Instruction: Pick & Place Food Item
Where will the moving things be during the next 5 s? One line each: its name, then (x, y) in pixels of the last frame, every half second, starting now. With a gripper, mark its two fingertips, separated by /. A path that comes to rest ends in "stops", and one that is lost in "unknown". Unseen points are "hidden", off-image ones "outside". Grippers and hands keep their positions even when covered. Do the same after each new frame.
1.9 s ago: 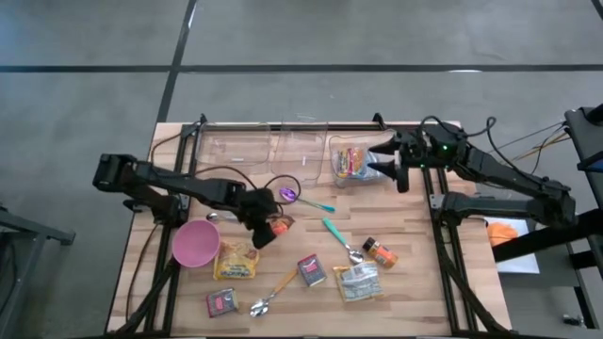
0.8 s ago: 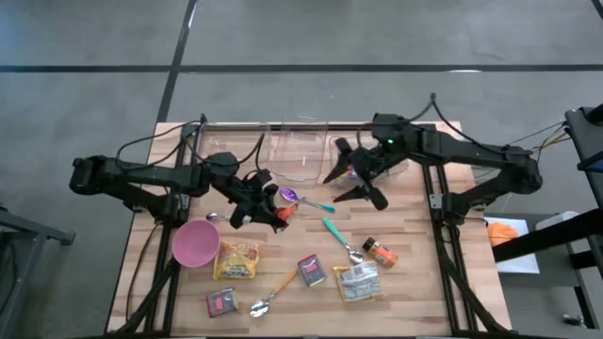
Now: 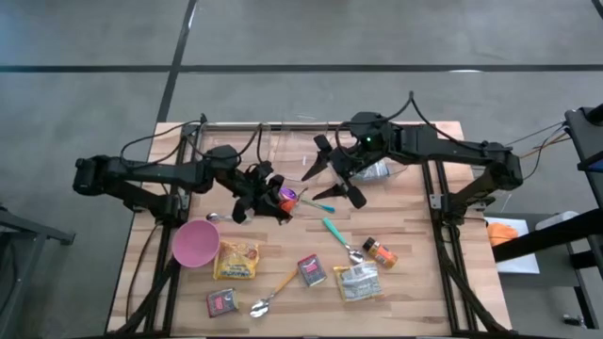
red sauce packet: (291, 202) (290, 201) (292, 202) (294, 197) (296, 189) (298, 176) (300, 163) (301, 156) (302, 155) (303, 160) (307, 170)
robot's left gripper: (290, 214)/(288, 216) (291, 211)/(288, 213) (291, 209)/(289, 212) (295, 199)/(291, 203) (297, 196)/(289, 202) (293, 188)/(285, 192) (274, 163)/(271, 167) (273, 164)/(270, 168) stops
robot's right gripper: (312, 200)/(302, 183) (301, 198)/(298, 192) (303, 194)/(303, 194) (309, 187)/(309, 187) (309, 189)/(309, 189) (309, 183)/(309, 183) (310, 156)/(310, 156) (307, 148)/(307, 148) (305, 147)/(305, 147) (304, 157)/(304, 157) (306, 168)/(306, 168)

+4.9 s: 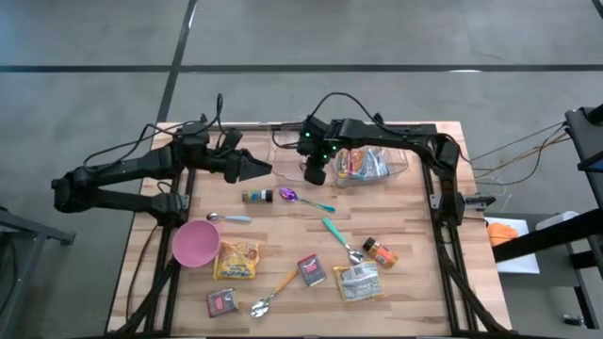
robot's left gripper: (272, 168)/(271, 172) (272, 167)/(271, 172) (272, 167)/(271, 172) (272, 167)/(271, 172) (272, 168)/(271, 173) (277, 171)/(279, 176) (297, 174)/(295, 180) (307, 171)/(306, 182) (314, 178)/(313, 190) stops
robot's right gripper: (307, 167)/(307, 167) (306, 170)/(306, 170) (306, 175)/(306, 173) (307, 179)/(309, 169) (319, 171)/(323, 161) (350, 194)/(356, 185) (371, 233)/(379, 224) (382, 251)/(390, 241) (382, 262)/(390, 251) stops

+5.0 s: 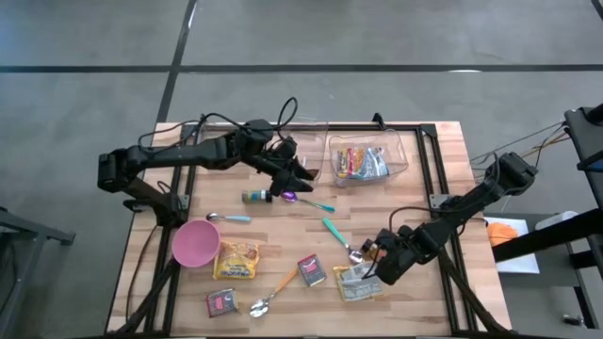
orange spice jar with black cap: (377, 253) (377, 253) (377, 253) (373, 246) (359, 227) (344, 218) (329, 211) (315, 203) stops
robot's left gripper: (314, 180)/(312, 191) (314, 180)/(312, 191) (314, 180)/(312, 191) (313, 182)/(311, 194) (314, 184)/(308, 200) (314, 184)/(308, 201) (313, 181)/(308, 199) (310, 193)/(303, 208) (312, 191)/(305, 207) stops
robot's right gripper: (383, 263)/(390, 253) (384, 263)/(389, 254) (384, 262)/(388, 255) (378, 255)/(382, 249) (363, 241)/(366, 234) (347, 221)/(350, 213) (336, 214)/(338, 207) (320, 215)/(321, 207) stops

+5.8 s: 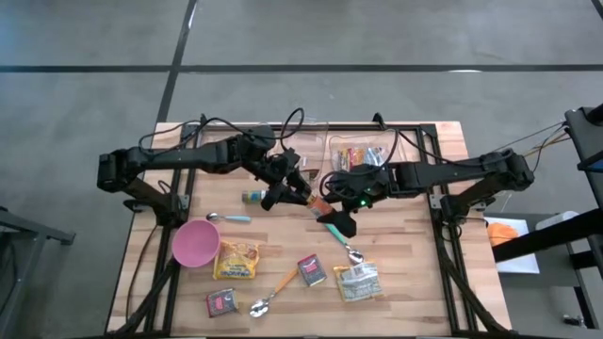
orange spice jar with black cap: (318, 205) (316, 200) (314, 192) (306, 172) (292, 153) (284, 153) (285, 163) hidden hidden (289, 173) (288, 173)
robot's left gripper: (312, 193)/(307, 204) (310, 192)/(306, 202) (308, 181)/(306, 191) (300, 163)/(302, 170) (282, 138)/(288, 146) (280, 144)/(286, 153) (284, 152)/(289, 162) (286, 157)/(291, 167) (289, 161)/(294, 171) (289, 163)/(294, 173) (283, 165)/(291, 179)
robot's right gripper: (317, 220)/(319, 205) (319, 221)/(322, 203) (323, 213)/(329, 196) (345, 196)/(354, 180) (350, 197)/(359, 180) (358, 197)/(368, 181) (367, 194)/(378, 181) (365, 196)/(376, 183) stops

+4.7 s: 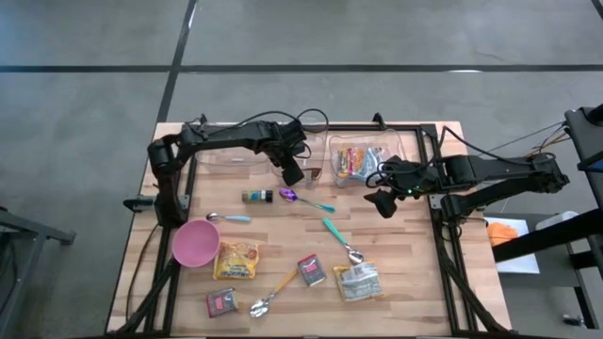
robot's left gripper: (289, 164)/(294, 173) (282, 165)/(291, 179) (283, 157)/(292, 172) (284, 152)/(291, 168) (264, 184)/(265, 198) (236, 202)/(238, 214) (230, 209)/(233, 221) (236, 212)/(241, 223) (237, 215)/(241, 227) (241, 220)/(241, 222) (247, 217)/(248, 220)

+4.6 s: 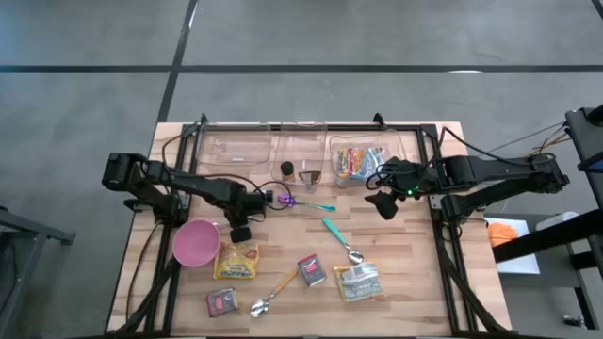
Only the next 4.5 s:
small spoon with light blue handle: (229, 223) (236, 221) (241, 215) (243, 197) (242, 177) (240, 162) (239, 146) (240, 154) (239, 163) (238, 172)
robot's left gripper: (241, 220)/(241, 222) (249, 217)/(249, 219) (254, 214)/(254, 216) (254, 188)/(255, 191) (249, 152)/(250, 155) (242, 135)/(244, 138) (251, 141)/(251, 143) (251, 150)/(252, 152) (251, 159)/(252, 161) (249, 170)/(250, 172)

